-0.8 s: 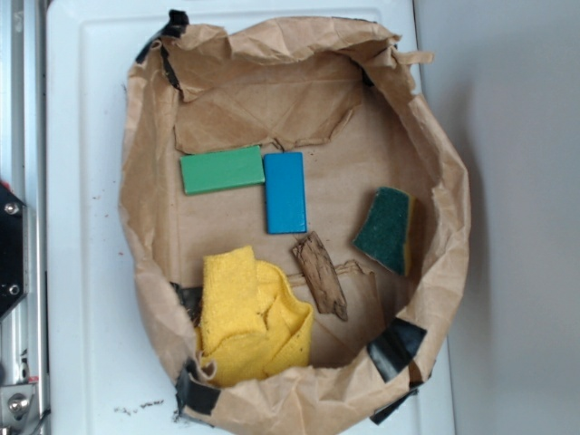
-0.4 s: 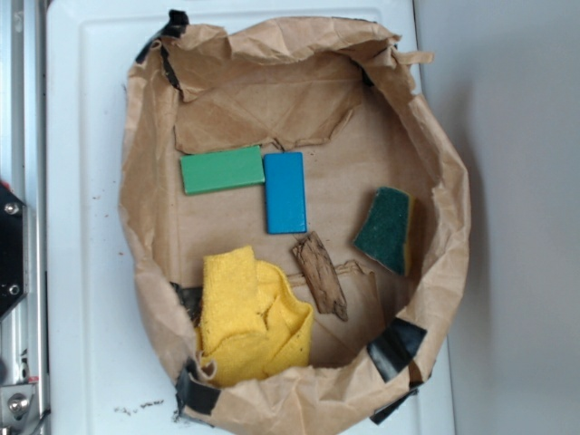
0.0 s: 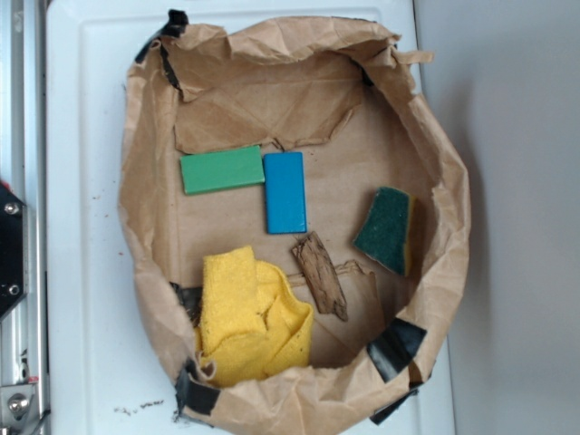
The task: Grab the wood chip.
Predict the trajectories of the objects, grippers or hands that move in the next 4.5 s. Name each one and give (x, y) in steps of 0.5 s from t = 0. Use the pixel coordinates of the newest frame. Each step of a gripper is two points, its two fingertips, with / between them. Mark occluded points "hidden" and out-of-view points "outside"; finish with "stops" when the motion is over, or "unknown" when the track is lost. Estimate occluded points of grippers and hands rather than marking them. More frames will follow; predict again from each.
green and yellow sponge: (386, 230) (386, 230) (386, 230) (386, 230) (386, 230) (389, 229) (406, 225) hidden (388, 205) (379, 202)
yellow cloth: (252, 321) (252, 321) (252, 321) (252, 321) (252, 321) (254, 321) (263, 321) (266, 319) stops
black robot gripper: outside outside (95, 127)/(77, 204) (217, 127)/(189, 197) (276, 163)/(242, 224) (304, 204)/(266, 257) (352, 228)/(306, 276) (361, 242)/(331, 268) (353, 204)/(332, 227) (294, 154)/(279, 181)

